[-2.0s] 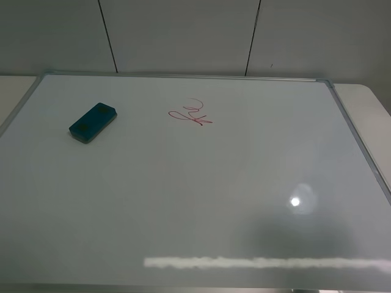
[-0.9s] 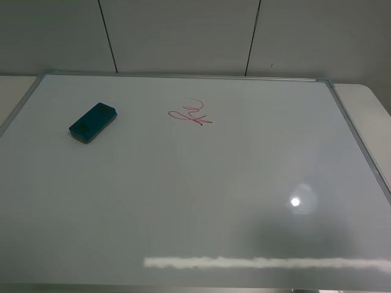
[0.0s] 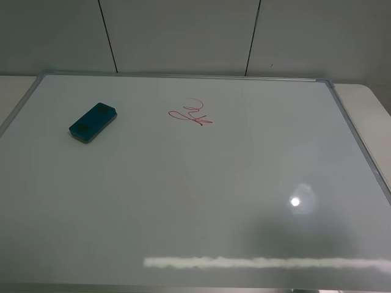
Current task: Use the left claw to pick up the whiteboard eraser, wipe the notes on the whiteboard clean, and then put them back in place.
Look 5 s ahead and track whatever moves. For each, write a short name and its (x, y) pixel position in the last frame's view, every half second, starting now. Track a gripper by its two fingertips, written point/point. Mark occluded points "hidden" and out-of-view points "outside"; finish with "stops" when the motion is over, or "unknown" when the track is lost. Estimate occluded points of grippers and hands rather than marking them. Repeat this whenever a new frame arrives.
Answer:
teal whiteboard eraser: (93, 123) (93, 123) (93, 123) (93, 123) (93, 123) (93, 123) (94, 124) (94, 125) (113, 121) (147, 110) (184, 107)
black robot gripper: outside (23, 101)/(5, 87) (77, 117)/(55, 105) (88, 123)/(65, 109) (99, 128)/(74, 112) (111, 133)/(84, 116) (105, 130)/(88, 116) (102, 129)/(89, 118) (120, 124)/(107, 113) (154, 115)/(141, 103) (191, 112)/(177, 100)

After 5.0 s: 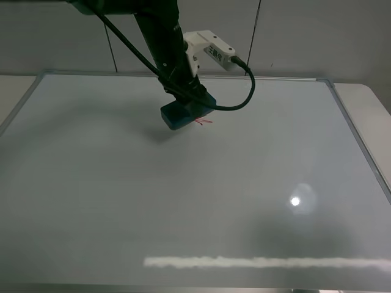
teal whiteboard eraser: (188, 110) (199, 122) (203, 125) (206, 128) (197, 120) (180, 109) (169, 103) (181, 106) (193, 110) (172, 101) (148, 82)
black robot gripper: (195, 115)/(181, 103) (206, 127)/(193, 115) (210, 129)/(197, 118) (213, 132)/(200, 120) (204, 123)/(192, 113) (187, 112)/(175, 103) (176, 106)/(163, 97) (188, 109)/(176, 100) (201, 113)/(188, 103) (179, 104)/(167, 94) (157, 87)/(143, 76)

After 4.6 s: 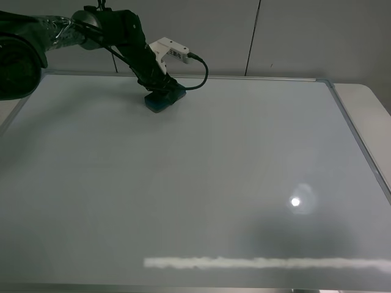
teal whiteboard eraser: (165, 98) (141, 77) (118, 55) (87, 46) (36, 87) (47, 127) (59, 144) (61, 147) (62, 150) stops
black robot gripper: (172, 101)/(160, 92) (151, 81)/(136, 70) (130, 60)/(112, 49) (102, 52)/(80, 40) (54, 90)/(28, 82) (64, 128)/(39, 125) (74, 144)/(50, 140) (77, 146)/(52, 141) (79, 148)/(54, 142) (82, 148)/(55, 139) (73, 127)/(49, 119)

